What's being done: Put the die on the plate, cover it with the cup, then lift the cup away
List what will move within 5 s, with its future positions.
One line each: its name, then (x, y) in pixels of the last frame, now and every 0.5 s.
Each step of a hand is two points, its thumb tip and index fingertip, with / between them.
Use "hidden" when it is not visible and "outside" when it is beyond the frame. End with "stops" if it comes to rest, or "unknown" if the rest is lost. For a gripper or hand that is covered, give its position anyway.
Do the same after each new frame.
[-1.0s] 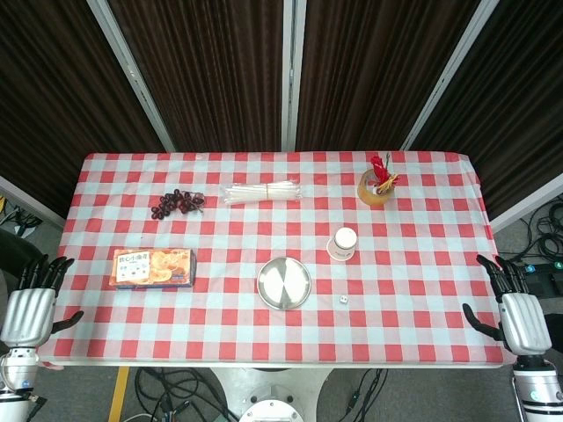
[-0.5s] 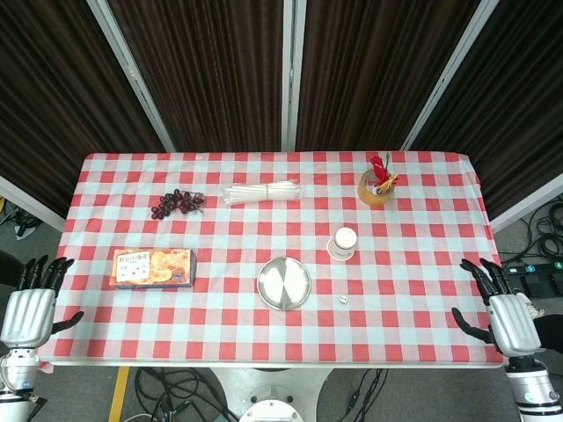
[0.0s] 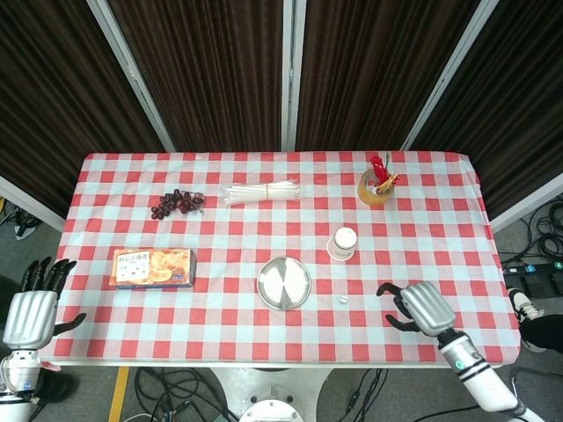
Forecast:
small white die: (344, 300) (344, 300) (343, 299) (327, 294) (289, 287) (281, 286) (281, 286) (281, 286) (281, 286) hidden hidden
white paper cup: (342, 244) (342, 244) (342, 244) (342, 244) (342, 244) (342, 244) (342, 244) (339, 245) (332, 247) (303, 270) (287, 278)
right robot hand: (387, 316)/(378, 295) (347, 308)/(338, 292) (345, 304)/(337, 291) (330, 299)/(323, 289) (291, 292)/(284, 282) (310, 277)/(296, 247) (349, 256)/(348, 223) (349, 254)/(350, 222) (335, 255)/(331, 231) (303, 281)/(293, 259) (287, 289)/(275, 268)

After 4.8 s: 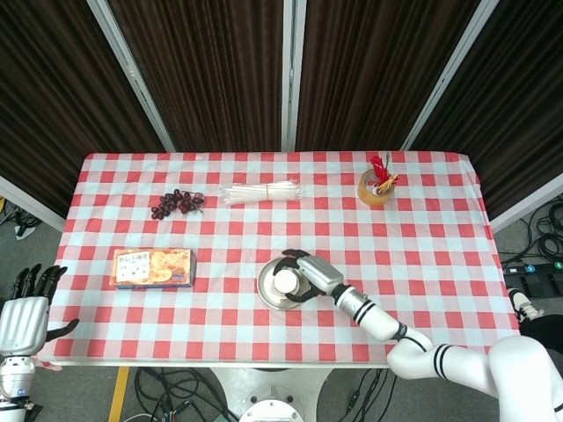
white paper cup: (286, 282) (288, 271) (287, 273) (287, 273) (287, 274) (286, 277) (285, 277) (285, 275) (288, 271) (299, 263) (332, 245)
right robot hand: (287, 295)/(274, 273) (288, 281)/(277, 260) (287, 284)/(276, 263) (287, 284)/(275, 263) (287, 285)/(276, 265) (287, 288)/(275, 268) (285, 288)/(274, 268) (285, 285)/(274, 265) (290, 281)/(278, 260) (302, 273)/(292, 250) (333, 253)/(327, 225)

